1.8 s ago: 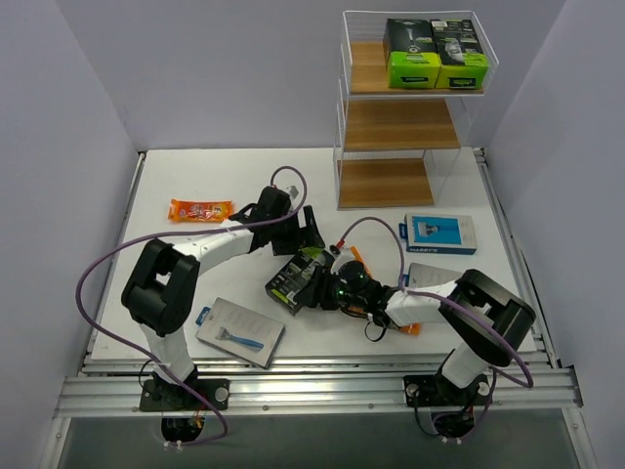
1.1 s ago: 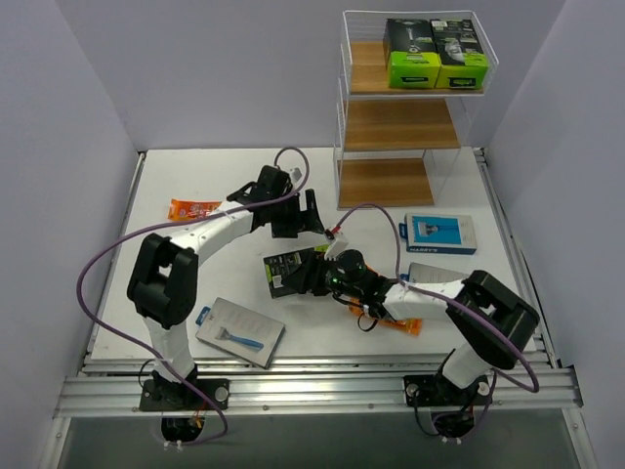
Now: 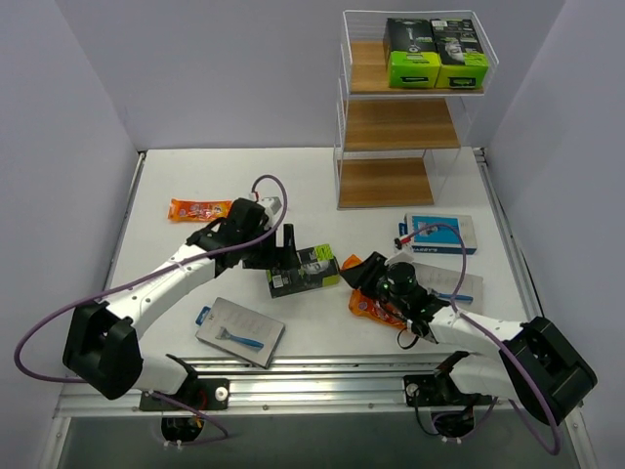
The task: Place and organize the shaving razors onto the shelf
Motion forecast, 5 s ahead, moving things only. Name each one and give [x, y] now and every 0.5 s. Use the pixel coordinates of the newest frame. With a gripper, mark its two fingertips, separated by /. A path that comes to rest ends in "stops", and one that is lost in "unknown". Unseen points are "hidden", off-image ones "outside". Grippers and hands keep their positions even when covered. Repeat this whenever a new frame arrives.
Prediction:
robot's left gripper: [271, 265]/[300, 266] [289, 285]/[317, 286] [291, 297]/[319, 296] [266, 271]/[293, 266] [263, 257]/[291, 251] [255, 230]/[285, 230] [256, 234]/[287, 238] [258, 234]/[289, 239] stops
robot's right gripper: [343, 273]/[349, 276] [352, 271]/[359, 276] [347, 272]/[355, 277] [344, 271]/[351, 276] [346, 276]/[350, 281] [336, 286]/[340, 289] [333, 286]/[336, 290] [332, 282]/[333, 285] stops

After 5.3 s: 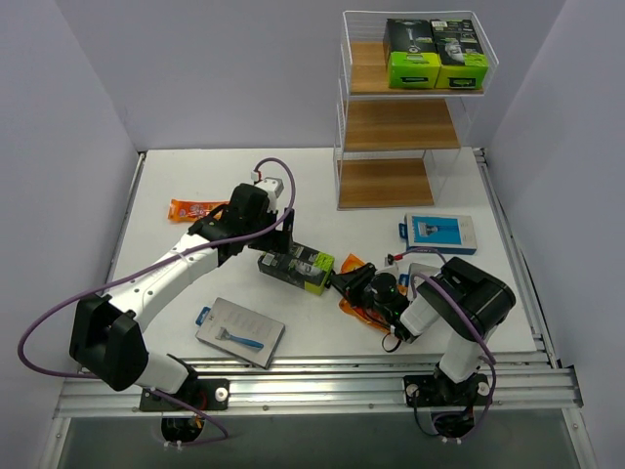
robot's left gripper: [262, 238]/[292, 244] [263, 239]/[294, 246] [264, 240]/[295, 247] [263, 240]/[294, 247] [261, 238]/[292, 245] [260, 246]/[284, 251] [258, 247]/[273, 249] stops
robot's right gripper: [331, 278]/[333, 281] [330, 274]/[331, 276] [330, 275]/[330, 275] [329, 254]/[329, 254] [327, 261]/[335, 269] [326, 269]/[338, 282] [318, 266]/[331, 280] [313, 264]/[326, 278] [317, 264]/[324, 272] [317, 264]/[321, 269] [319, 266]/[326, 274]

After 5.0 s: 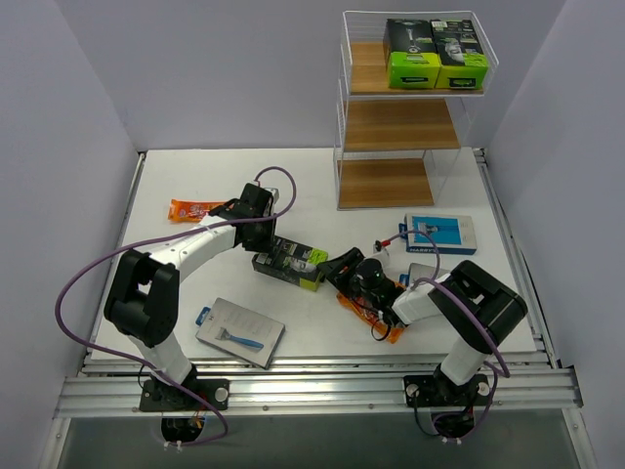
black and green razor box: [290, 263] [288, 263] [286, 262] [282, 262] [281, 262] [281, 262] [280, 262] [278, 261] [277, 261] [275, 255] [282, 252]
robot's left gripper: [264, 250]/[272, 251] [266, 251]/[274, 251] [267, 251]/[275, 252] [268, 251]/[275, 252] [271, 252]/[278, 253] [272, 253]/[278, 253] [272, 253]/[279, 254] [275, 254]/[280, 255] [278, 255]/[283, 256] [246, 228]/[273, 231] [227, 221]/[257, 222]
robot's right gripper: [320, 266]/[326, 274] [321, 264]/[329, 274] [317, 260]/[324, 268] [315, 263]/[318, 267] [316, 266]/[319, 269] [317, 272]/[320, 275] [313, 269]/[316, 273] [312, 268]/[313, 269] [312, 266]/[312, 266] [310, 248]/[310, 248] [306, 239]/[306, 239]

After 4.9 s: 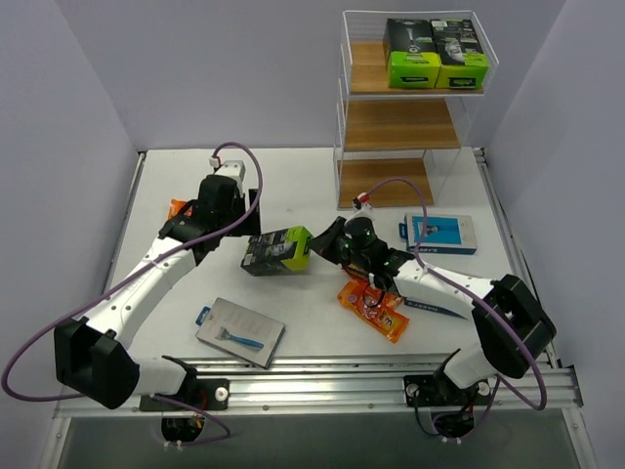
black and green razor box: [276, 251] [296, 255] [298, 261] [298, 261] [298, 261] [298, 261] [298, 261] [298, 261] [298, 261] [298, 261] [300, 272]
robot's left gripper: [228, 221]/[259, 221] [225, 219]/[256, 220] [226, 220]/[258, 220] [231, 222]/[262, 223] [232, 224]/[263, 225] [248, 239]/[275, 238] [257, 255]/[282, 251] [215, 241]/[244, 231] [208, 234]/[238, 227] stops
robot's right gripper: [307, 244]/[307, 244] [299, 236]/[299, 236] [299, 241]/[299, 241] [300, 238]/[302, 239] [308, 213]/[320, 217] [339, 229]/[353, 234] [334, 244]/[354, 249] [295, 226]/[323, 226] [275, 234]/[308, 230] [282, 250]/[311, 247] [287, 252]/[304, 250]

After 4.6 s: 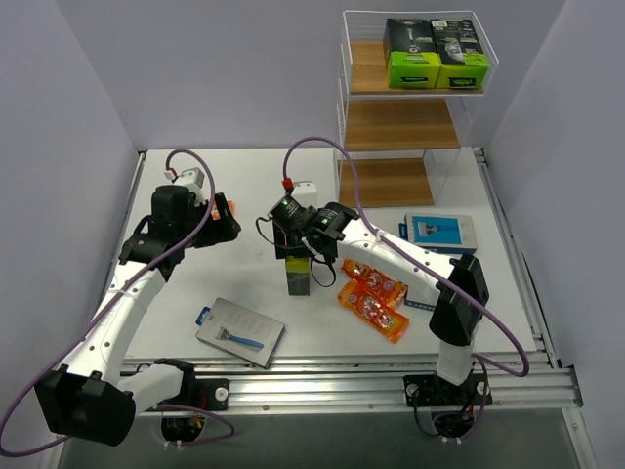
black and green razor box: [298, 261] [301, 275] [305, 288] [311, 296] [313, 305] [317, 291] [321, 276] [320, 250] [344, 150] [411, 70] [489, 30]
robot's left gripper: [210, 233]/[240, 227] [214, 234]/[243, 229] [223, 233]/[251, 229] [263, 232]/[280, 228] [280, 224]/[287, 239] [291, 234]/[293, 259] [287, 202]/[295, 232] [285, 199]/[295, 227] [266, 199]/[290, 219] [271, 207]/[298, 227] [280, 215]/[305, 238]
robot's right gripper: [284, 251]/[307, 249] [289, 256]/[305, 252] [297, 279]/[310, 271] [312, 290]/[323, 279] [319, 299]/[328, 286] [327, 294]/[334, 281] [330, 280]/[337, 268] [334, 242]/[344, 231] [356, 145]/[371, 141] [423, 57]/[439, 67] [506, 24]/[518, 42]

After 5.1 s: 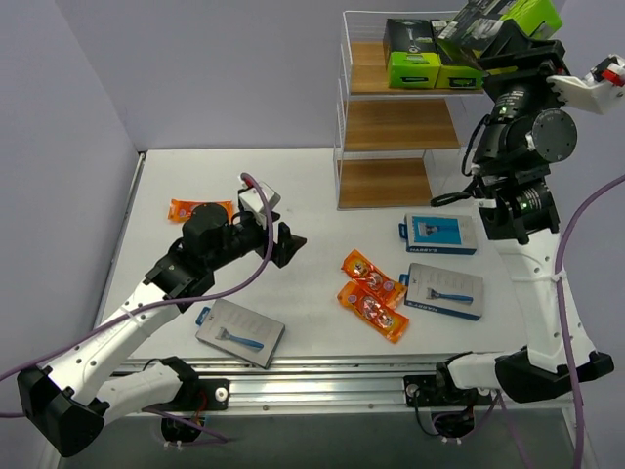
black and green razor box: [500, 25] [485, 21] [471, 25] [474, 26] [460, 29] [452, 33] [444, 36] [454, 37] [449, 40] [442, 42] [437, 44]
robot's right gripper: [514, 20]/[525, 38] [509, 9]/[514, 25] [497, 17]/[501, 33] [498, 20]/[501, 37] [475, 25]/[479, 44] [448, 42]/[454, 61] [449, 41]/[452, 60] [474, 36]/[472, 57] [467, 28]/[466, 56] [458, 32]/[459, 67] [438, 46]/[440, 72]

